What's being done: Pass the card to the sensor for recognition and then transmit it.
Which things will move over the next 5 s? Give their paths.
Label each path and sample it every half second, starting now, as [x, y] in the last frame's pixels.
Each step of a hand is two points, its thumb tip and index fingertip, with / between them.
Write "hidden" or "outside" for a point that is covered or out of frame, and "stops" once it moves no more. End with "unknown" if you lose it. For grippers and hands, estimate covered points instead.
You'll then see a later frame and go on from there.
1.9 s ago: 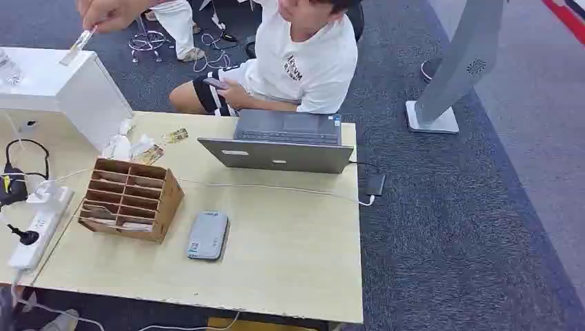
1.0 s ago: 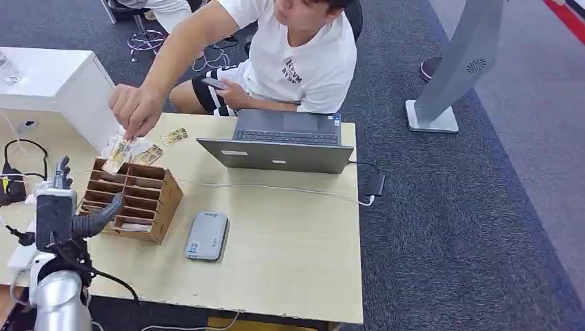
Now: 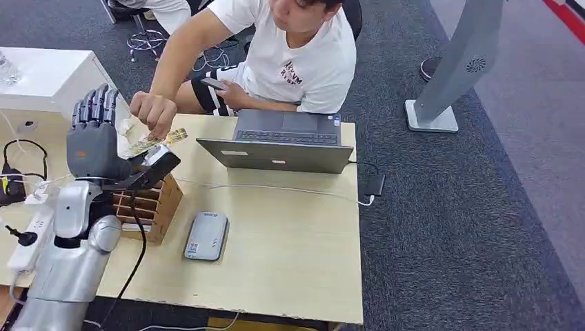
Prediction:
small yellow printed card: [140, 148] [142, 136] [150, 135] [177, 176] [197, 209] [199, 224] [195, 208] [175, 136] [150, 78] [143, 66] [151, 100]
smartphone: [214, 83] [214, 83] [214, 82] [212, 75] [210, 70] [211, 69] [212, 69] [212, 70] [212, 73] stops
robot hand: [146, 155]/[114, 90] [142, 141]/[127, 106] [145, 137]/[144, 128] [176, 180]/[177, 170] [197, 212]/[200, 203] [200, 227]/[203, 218] [194, 211]/[197, 203] [170, 140]/[170, 131] [145, 83]/[143, 72] [138, 75]/[136, 58] [154, 125]/[148, 87]
human hand on the left: [159, 135]/[150, 139] [157, 123]/[162, 131] [162, 108]/[175, 119] [194, 80]/[197, 88] [214, 62]/[210, 69] [216, 62]/[211, 68] [215, 62]/[212, 68] [202, 46]/[197, 53] [161, 48]/[156, 57] [135, 57]/[135, 70] [146, 87]/[142, 95]
human hand on the right: [218, 80]/[214, 91] [219, 80]/[214, 91] [219, 80]/[214, 89] [220, 75]/[211, 83] [221, 71]/[210, 79] [222, 70]/[212, 78] [223, 71]/[212, 78] [221, 73]/[210, 80] [218, 76]/[208, 82] [218, 78]/[207, 84] [216, 81]/[205, 87]

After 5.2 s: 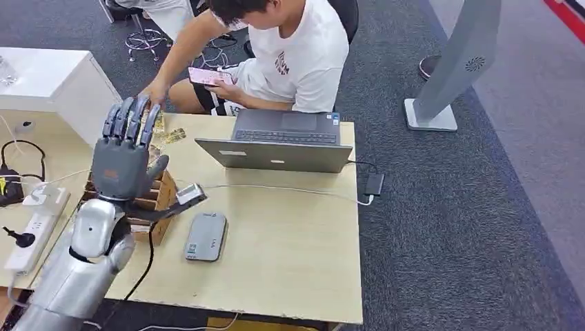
beige paper card: hidden hidden hidden hidden hidden hidden hidden hidden hidden [115, 174] [80, 103]
robot hand: [165, 157]/[157, 106] [158, 227]/[157, 179] [131, 241]/[133, 186] [122, 233]/[121, 178] [122, 235]/[120, 180] [123, 240]/[122, 185] [123, 242]/[123, 196] [122, 234]/[122, 211] [114, 214]/[113, 204] [99, 179]/[94, 166] [75, 106]/[79, 98]
human hand on the left: [156, 107]/[149, 112] [178, 110]/[172, 115] [218, 100]/[214, 108] [221, 98]/[215, 106] [220, 98]/[215, 106] [220, 98]/[214, 106] [219, 99]/[214, 107] [219, 99]/[214, 106] [206, 82]/[200, 88] [173, 41]/[164, 44] [88, 79]/[98, 123]

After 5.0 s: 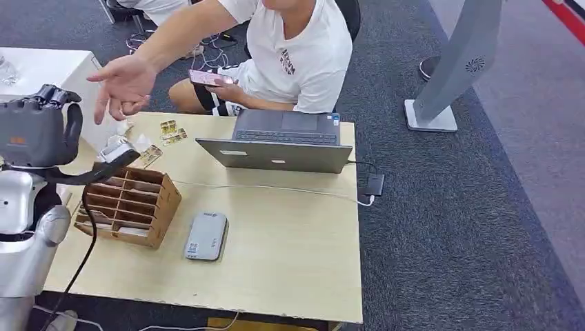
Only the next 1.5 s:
beige paper card: [80, 103] [83, 89] [146, 133] [161, 133]
robot hand: [75, 106]/[79, 98] [90, 109]/[84, 80] [116, 141]/[78, 83] outside
human hand on the left: [88, 79]/[98, 123] [81, 77]/[86, 98] [148, 117]/[140, 119] [193, 110]/[187, 115]

